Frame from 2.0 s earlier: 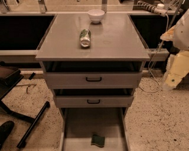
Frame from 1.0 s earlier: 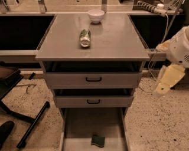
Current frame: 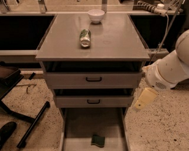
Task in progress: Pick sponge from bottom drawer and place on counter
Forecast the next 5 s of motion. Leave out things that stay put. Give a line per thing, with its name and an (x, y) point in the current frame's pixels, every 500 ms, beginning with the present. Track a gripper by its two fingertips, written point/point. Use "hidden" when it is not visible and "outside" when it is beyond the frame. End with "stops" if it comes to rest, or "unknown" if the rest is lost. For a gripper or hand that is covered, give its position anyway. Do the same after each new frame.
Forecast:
robot gripper with yellow fingers: (135, 109)/(142, 69) (120, 121)/(129, 84) (112, 128)/(122, 94) (109, 133)/(118, 100) (108, 138)/(115, 107) (107, 143)/(113, 113) (106, 144)/(112, 115) (103, 147)/(110, 120) (100, 149)/(108, 124) (99, 148)/(109, 124) (99, 146)/(110, 123)

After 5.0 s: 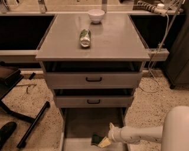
robot gripper with yellow fingers: (99, 146)/(110, 123) (99, 147)/(110, 124) (96, 149)/(105, 126) (96, 149)/(105, 127) (96, 148)/(105, 128) (94, 150)/(104, 130) (93, 150)/(102, 132) (91, 150)/(100, 132) (90, 150)/(98, 132) (90, 149)/(97, 134) (90, 147)/(95, 137)

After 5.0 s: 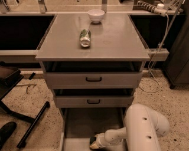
green and yellow sponge: (96, 143) (96, 141) (95, 137) (95, 137) (94, 134) (93, 124) (92, 121) (95, 112) (96, 99) (97, 85) (99, 74)
robot gripper with yellow fingers: (90, 147)/(95, 137) (91, 146)/(94, 135) (90, 143)/(92, 131) (90, 142)/(92, 130) (88, 140)/(92, 128) (87, 131)/(90, 117) (86, 127)/(89, 113) (88, 119)/(91, 104) (89, 106)/(92, 91) (89, 92)/(92, 76) (90, 82)/(93, 65)

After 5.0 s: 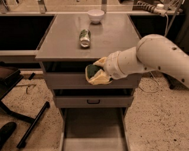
green and yellow sponge: (99, 74) (102, 54) (103, 34) (102, 25) (104, 23) (106, 30) (107, 36) (107, 41) (107, 45) stops
robot gripper with yellow fingers: (90, 82)/(93, 65) (93, 61)/(96, 43) (94, 43)/(97, 24) (93, 33)/(96, 18) (95, 30)/(98, 18) (97, 36)/(100, 24) (98, 41)/(102, 30) (99, 46)/(103, 36) (99, 49)/(103, 40) stops

